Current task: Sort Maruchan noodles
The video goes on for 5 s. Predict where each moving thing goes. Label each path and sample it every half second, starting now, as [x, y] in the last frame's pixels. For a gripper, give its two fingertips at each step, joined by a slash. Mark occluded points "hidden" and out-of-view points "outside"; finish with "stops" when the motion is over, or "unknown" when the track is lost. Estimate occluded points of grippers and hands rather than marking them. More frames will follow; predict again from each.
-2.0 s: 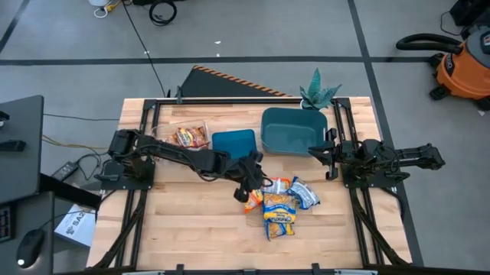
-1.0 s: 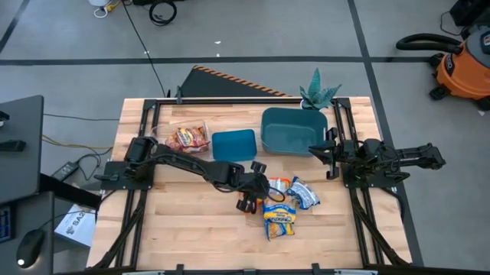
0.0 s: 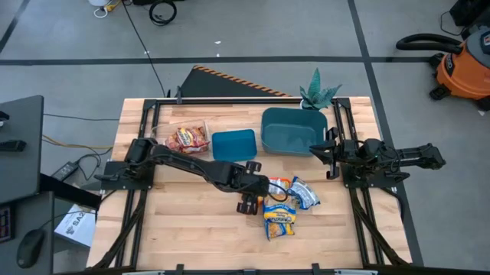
blue and yellow snack bag: [279, 209] [279, 209] [280, 209] [280, 209] [280, 209] [280, 209] [280, 208] [276, 199] [273, 182] [273, 161] [270, 141]
robot's left gripper: [260, 187]/[259, 194] [263, 194]/[260, 201] [265, 189]/[262, 195] [267, 192]/[265, 199] [267, 192]/[265, 199] [267, 193]/[266, 197] [269, 195]/[269, 195] [271, 180]/[271, 180] [269, 165]/[269, 165] [269, 149]/[269, 149] [272, 125]/[272, 125]

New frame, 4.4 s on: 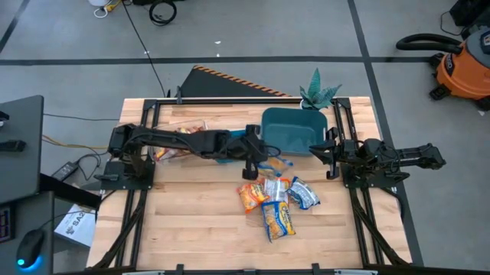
blue and yellow snack bag: [273, 165] [271, 145] [268, 126] [268, 121] [269, 124] [270, 122] [265, 118] [267, 125] [267, 128] [270, 125] [276, 125]
robot's left gripper: [268, 152]/[268, 152] [270, 129]/[270, 129] [268, 105]/[268, 106] [271, 116]/[271, 116] [270, 109]/[270, 109] [269, 109]/[269, 109] [263, 107]/[263, 107] [263, 114]/[263, 114] [264, 119]/[264, 119] [268, 114]/[268, 114] [276, 109]/[276, 110]

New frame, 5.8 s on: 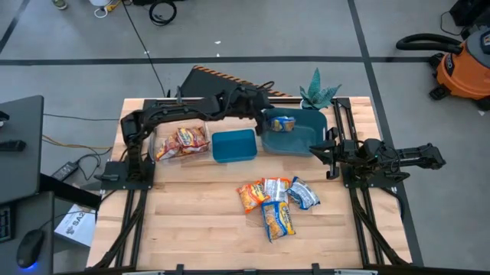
blue and yellow snack bag: [281, 124] [281, 124] [281, 125] [281, 126] [281, 135] [281, 139] stops
robot's left gripper: [274, 108]/[276, 117] [273, 115]/[275, 123] [266, 121]/[268, 129] [271, 118]/[272, 126] [270, 118]/[272, 126] [270, 117]/[272, 126] [270, 117]/[272, 126] [269, 118]/[270, 126] [269, 119]/[270, 127] [262, 129]/[263, 137] [261, 136]/[263, 144]

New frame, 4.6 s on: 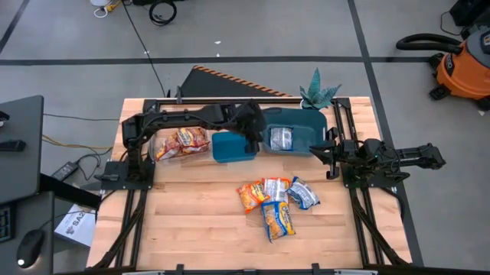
robot's left gripper: [261, 131]/[263, 139] [260, 138]/[262, 146] [260, 143]/[261, 151] [260, 143]/[261, 151] [260, 143]/[261, 151] [258, 143]/[260, 151] [258, 144]/[259, 152] [283, 175]/[282, 184] [291, 188]/[290, 196] [288, 184]/[288, 191] [286, 185]/[286, 190]

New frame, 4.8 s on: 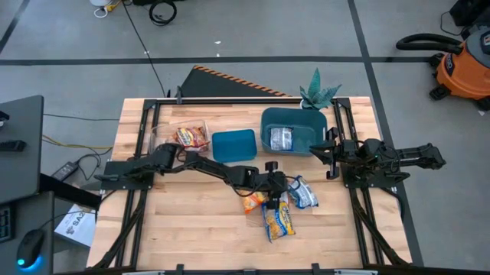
blue and white snack bag: [302, 192] [300, 174] [297, 155] [284, 136] [279, 132] [277, 134] [273, 133] stops
robot's left gripper: [286, 183]/[286, 190] [291, 188]/[291, 188] [293, 163]/[293, 163] [288, 123]/[288, 123] [277, 123]/[277, 124] [289, 138]/[288, 146] [278, 144]/[277, 153] [274, 153]/[273, 162] [273, 153]/[272, 162] [272, 153]/[272, 162] [269, 164]/[267, 172]

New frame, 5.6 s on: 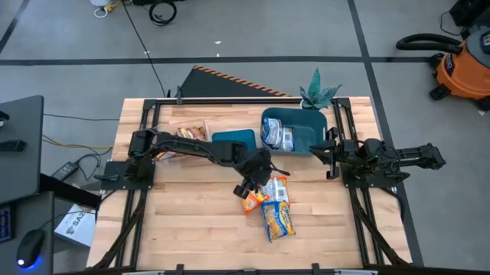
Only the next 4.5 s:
robot's left gripper: [265, 180]/[260, 188] [261, 181]/[257, 188] [264, 188]/[261, 196] [268, 193]/[263, 200] [269, 194]/[264, 201] [270, 199]/[264, 205] [271, 200]/[266, 206] [274, 199]/[269, 204] [264, 207]/[258, 213] [263, 215]/[257, 220]

